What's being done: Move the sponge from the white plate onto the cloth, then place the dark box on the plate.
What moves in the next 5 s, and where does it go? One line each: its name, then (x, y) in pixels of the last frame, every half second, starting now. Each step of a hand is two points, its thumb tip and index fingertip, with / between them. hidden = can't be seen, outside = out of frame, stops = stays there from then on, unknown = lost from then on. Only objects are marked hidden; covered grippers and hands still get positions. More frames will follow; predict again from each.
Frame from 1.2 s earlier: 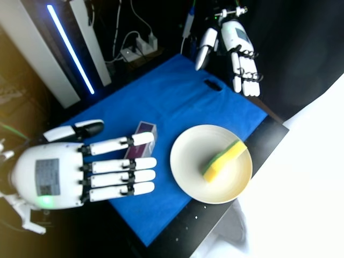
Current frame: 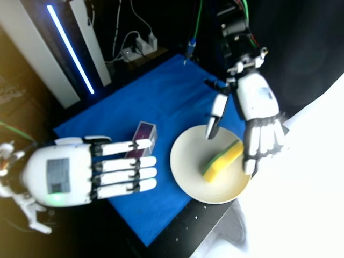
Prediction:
yellow and green sponge: (225, 161) (211, 133) (197, 105) (183, 84) (171, 90) (167, 82) stops
dark purple box: (141, 144) (141, 144) (141, 144) (141, 144) (141, 144) (141, 144) (139, 145) (145, 136) (189, 119) (205, 143) (205, 151)
left robot hand: (110, 140)/(150, 143) (111, 137)/(151, 138) (112, 134)/(152, 133) (113, 132)/(153, 130) (113, 131)/(152, 133) (111, 137)/(154, 140) (118, 143)/(155, 149) (130, 139)/(159, 146) (174, 121)/(203, 125) (193, 139)/(220, 146) (193, 136)/(238, 146)
right robot hand: (209, 138)/(248, 173) (205, 113)/(231, 141) (201, 88)/(215, 109) (194, 69)/(200, 86) (175, 75)/(191, 99) (168, 59)/(200, 82) (163, 56)/(195, 80) (163, 58)/(196, 81) (162, 58)/(194, 81) stops

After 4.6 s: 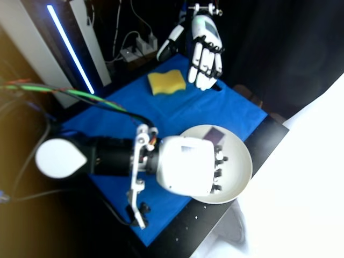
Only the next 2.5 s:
left robot hand: (195, 144)/(221, 152) (193, 134)/(242, 144) (177, 125)/(242, 140) (126, 104)/(176, 117) (62, 57)/(91, 57) (26, 15)/(64, 9)
right robot hand: (159, 60)/(191, 82) (160, 60)/(194, 82) (162, 58)/(199, 78) (170, 41)/(224, 55) (180, 21)/(254, 30) outside

